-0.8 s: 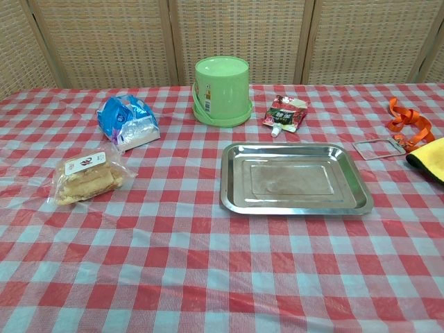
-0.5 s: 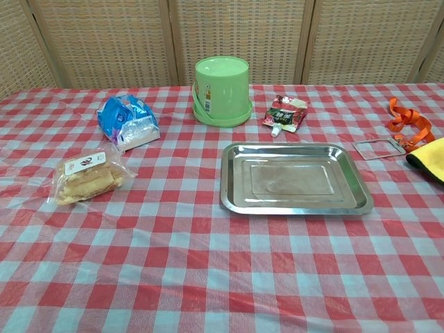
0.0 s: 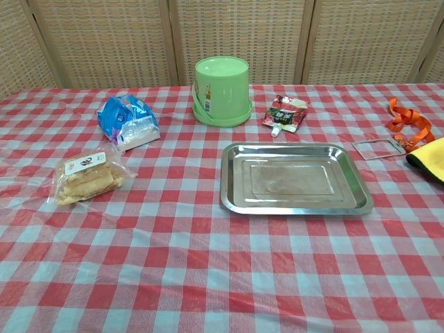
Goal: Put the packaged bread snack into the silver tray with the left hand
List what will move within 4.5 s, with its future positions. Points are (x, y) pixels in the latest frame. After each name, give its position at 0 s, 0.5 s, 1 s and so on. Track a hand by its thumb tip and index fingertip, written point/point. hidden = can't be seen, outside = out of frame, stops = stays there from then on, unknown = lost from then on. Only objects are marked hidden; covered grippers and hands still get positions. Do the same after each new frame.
packaged bread snack: (90, 176) (90, 176) (90, 176) (90, 176) (89, 177) (100, 164) (154, 134) (240, 125) (306, 170) (318, 181)
left robot hand: outside (0, 158)/(14, 100) (51, 176)/(68, 117) (86, 190)/(104, 132) (95, 192)/(107, 144) (111, 171)/(117, 135) (164, 141)/(170, 101) (246, 133)/(254, 92) (299, 172)/(312, 114) (291, 161)/(307, 93)

